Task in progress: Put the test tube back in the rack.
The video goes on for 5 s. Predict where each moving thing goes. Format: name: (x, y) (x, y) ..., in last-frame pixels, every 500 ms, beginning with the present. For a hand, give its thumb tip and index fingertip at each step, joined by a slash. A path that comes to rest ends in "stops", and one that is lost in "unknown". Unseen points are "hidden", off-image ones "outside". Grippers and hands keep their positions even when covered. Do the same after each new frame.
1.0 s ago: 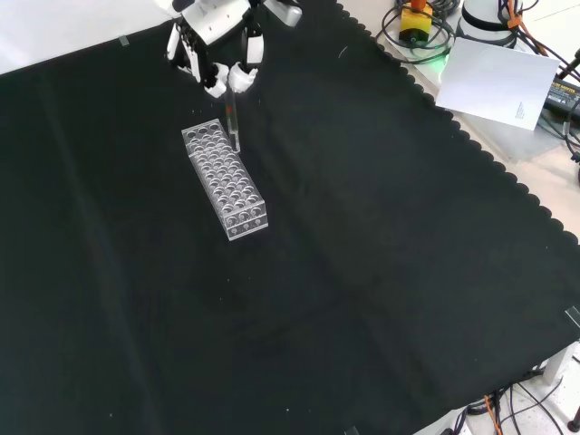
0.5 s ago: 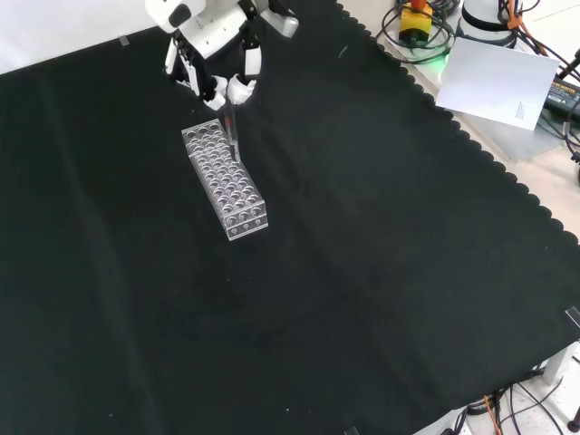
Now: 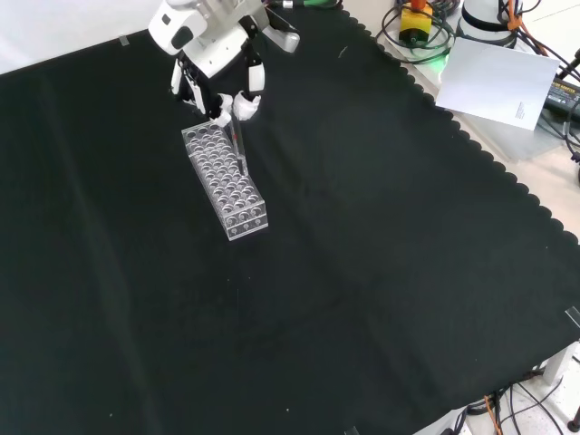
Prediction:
clear glass test tube: (238, 143) (242, 150) (243, 153) (244, 157) (246, 162) (242, 162) (240, 160) (241, 161) (242, 163) (243, 165) (244, 168)
white robot hand: (239, 114)/(227, 121) (243, 122)/(230, 129) (244, 126)/(232, 133) (245, 130)/(233, 138) (245, 136)/(233, 143) (241, 136)/(229, 143) (238, 134)/(227, 141) (239, 135)/(228, 142) (240, 137)/(229, 144) (241, 140)/(229, 147) (242, 143)/(231, 150)

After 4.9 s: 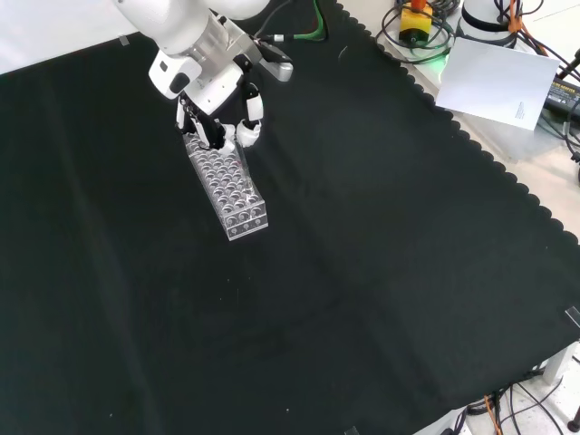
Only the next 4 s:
clear glass test tube: (244, 168) (246, 171) (247, 174) (248, 177) (250, 182) (252, 190) stops
white robot hand: (242, 142)/(230, 150) (244, 145)/(232, 153) (246, 149)/(234, 157) (247, 152)/(236, 160) (250, 157)/(239, 166) (254, 165)/(243, 174) (256, 166)/(242, 175) (260, 159)/(230, 172) (263, 154)/(223, 169)

